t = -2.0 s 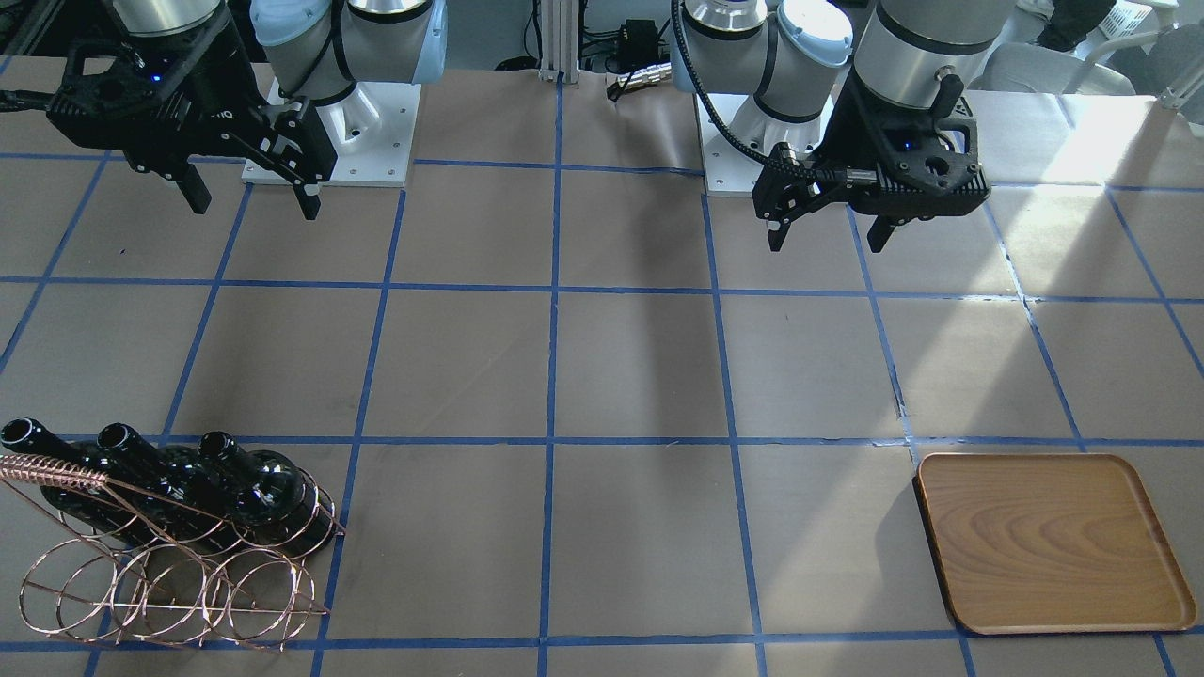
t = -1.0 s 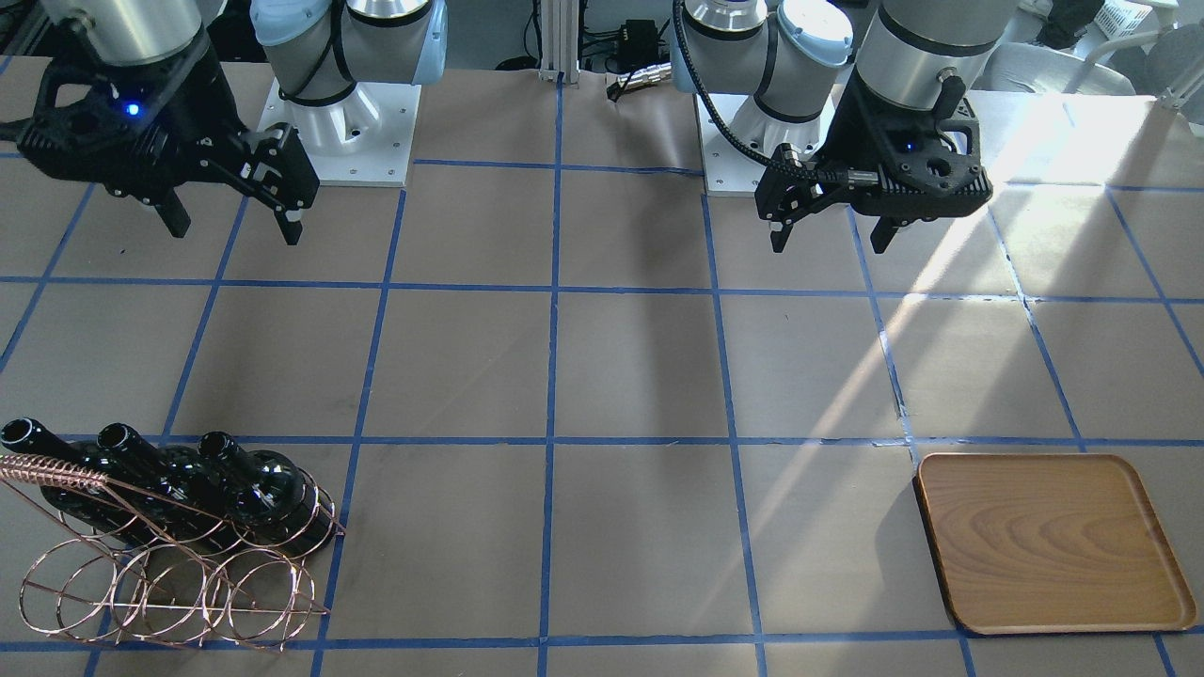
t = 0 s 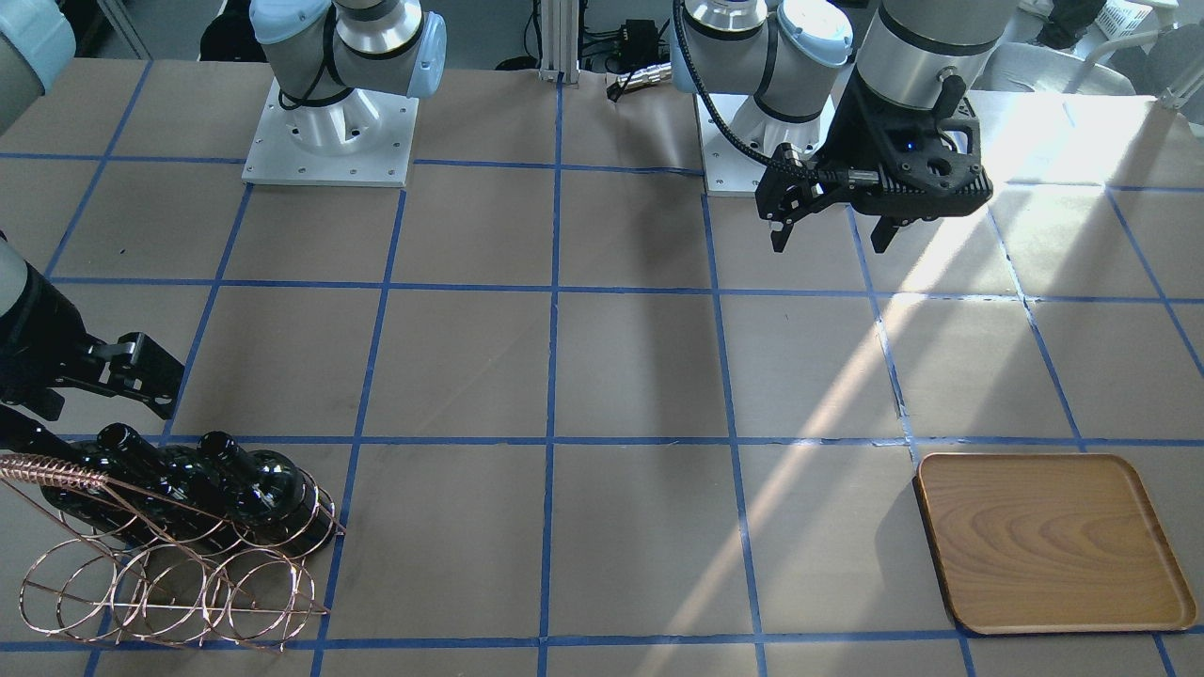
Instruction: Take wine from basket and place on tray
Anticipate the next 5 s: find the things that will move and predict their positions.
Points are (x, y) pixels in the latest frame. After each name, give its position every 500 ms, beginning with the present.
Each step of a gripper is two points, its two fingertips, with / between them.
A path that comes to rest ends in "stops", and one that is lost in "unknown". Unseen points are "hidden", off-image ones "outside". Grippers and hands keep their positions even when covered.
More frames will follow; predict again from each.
dark wine bottle: (169, 489) (169, 489) (169, 489) (169, 489) (156, 473) (160, 395) (216, 343) (359, 336) (493, 329) (550, 326) (561, 329)
robot's left gripper: (870, 249)/(779, 249) (870, 249)/(778, 249) (869, 250)/(777, 250) (869, 252)/(777, 251) (868, 253)/(776, 253) (868, 253)/(776, 253) (868, 254)/(776, 253) (872, 253)/(780, 253) (886, 251)/(794, 252) (914, 254)/(824, 259) (913, 254)/(823, 259)
robot's right gripper: (158, 404)/(49, 404) (163, 440)/(58, 441) (170, 448)/(80, 449) (149, 451)/(113, 452) (114, 435)/(74, 435) (75, 338)/(30, 337) (163, 261)/(124, 259) (341, 268)/(309, 263) (504, 285)/(475, 279) (567, 286)/(540, 279) (581, 294)/(554, 288)

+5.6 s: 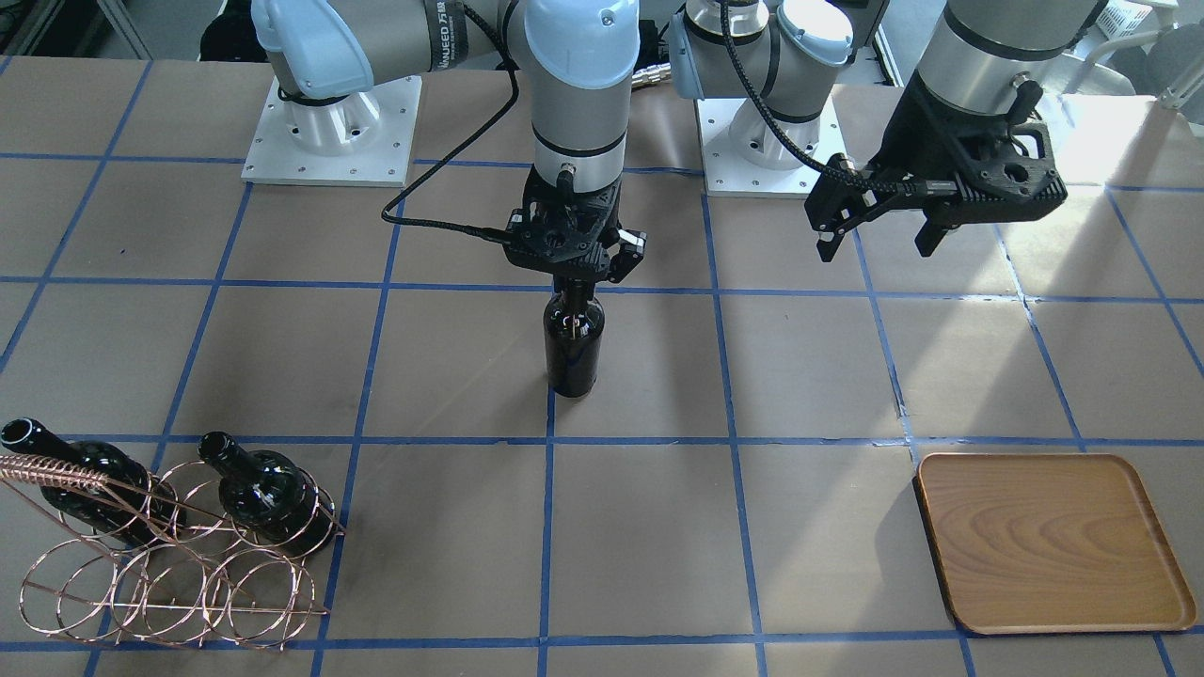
robot's left gripper: (916, 252)/(826, 258) (916, 250)/(826, 256) (915, 250)/(825, 256) (914, 252)/(824, 258) (906, 254)/(816, 258) (835, 249)/(744, 249) (720, 254)/(631, 248) (640, 288)/(556, 279) (615, 300)/(541, 292) (608, 300)/(549, 293) (593, 299)/(565, 296)
robot's right gripper: (584, 292)/(557, 286) (586, 295)/(559, 289) (587, 298)/(559, 292) (609, 293)/(541, 278) (583, 271)/(497, 259) (423, 234)/(324, 230) (326, 202)/(223, 204) (314, 216)/(207, 217) stops

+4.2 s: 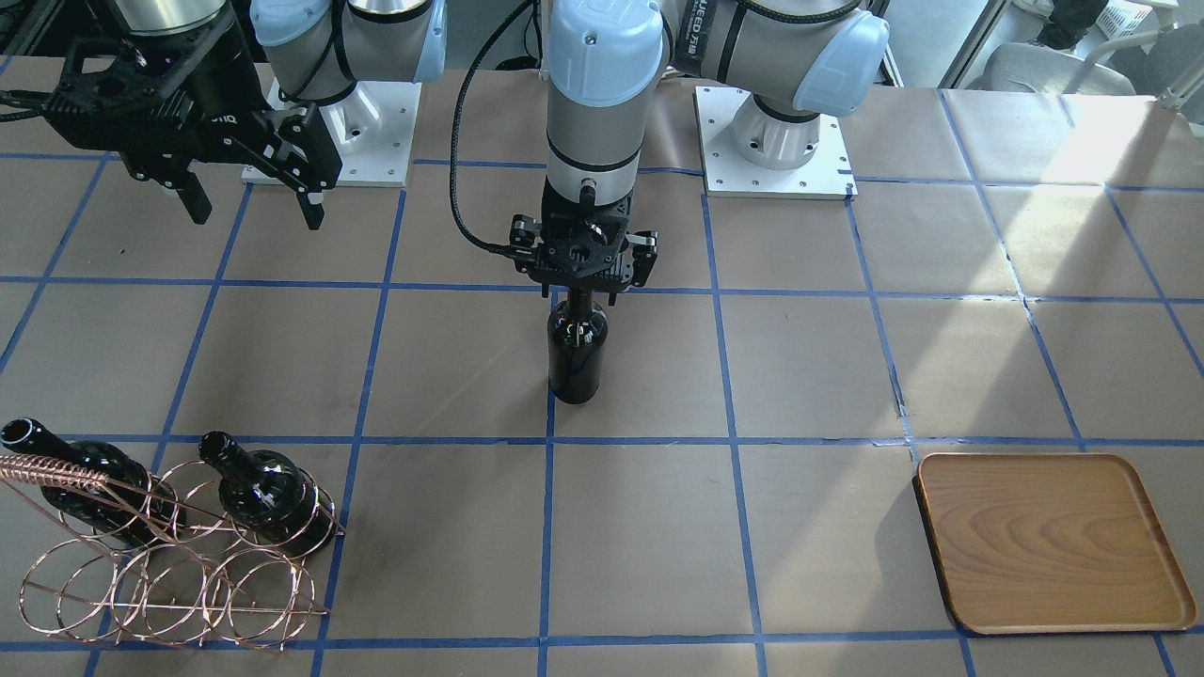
dark wine bottle: (578, 340) (578, 340) (597, 350) (631, 367) (783, 395) (929, 422) (1050, 448) (1098, 484) (1104, 502) (1108, 515) (1108, 515)
robot's left gripper: (611, 300)/(545, 293) (605, 299)/(553, 293) (594, 299)/(566, 296) (647, 314)/(616, 311) (825, 357)/(792, 354) (1004, 379)/(972, 374) (1136, 407)/(1103, 402) (1187, 451)/(1155, 445) (1196, 478)/(1164, 472) outside/(1150, 466) outside/(1149, 407)

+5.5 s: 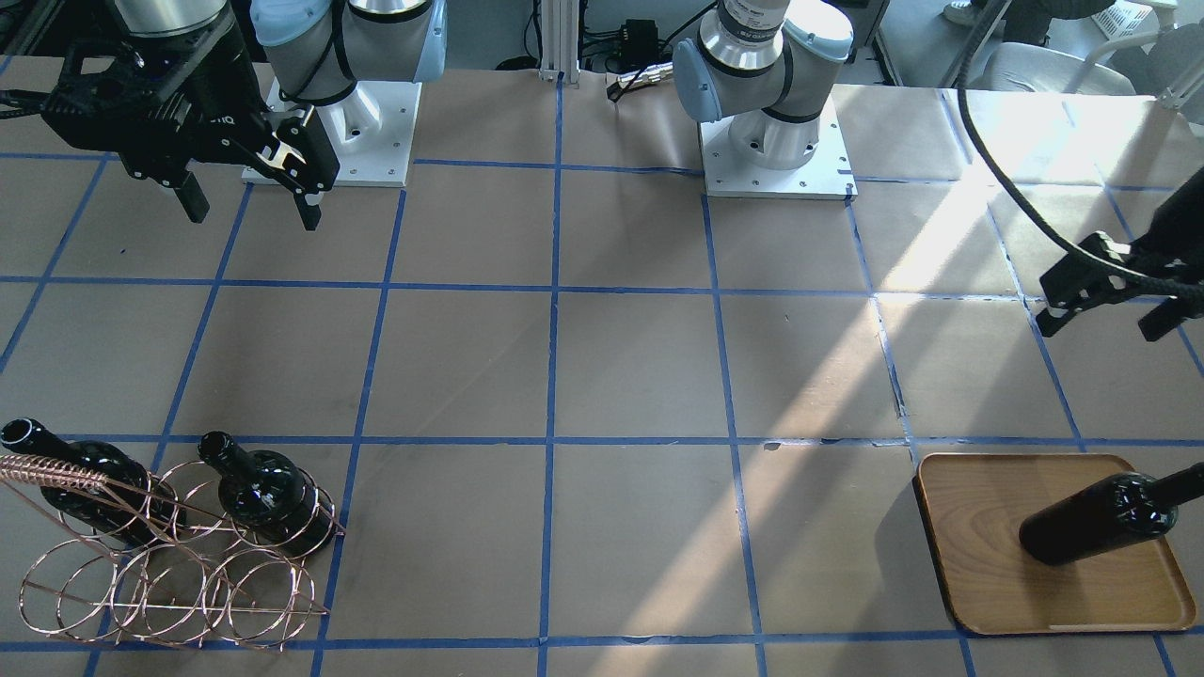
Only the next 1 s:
robot's left gripper: (1141, 335)/(1045, 332) (976, 274)/(883, 281) (887, 246)/(790, 245)

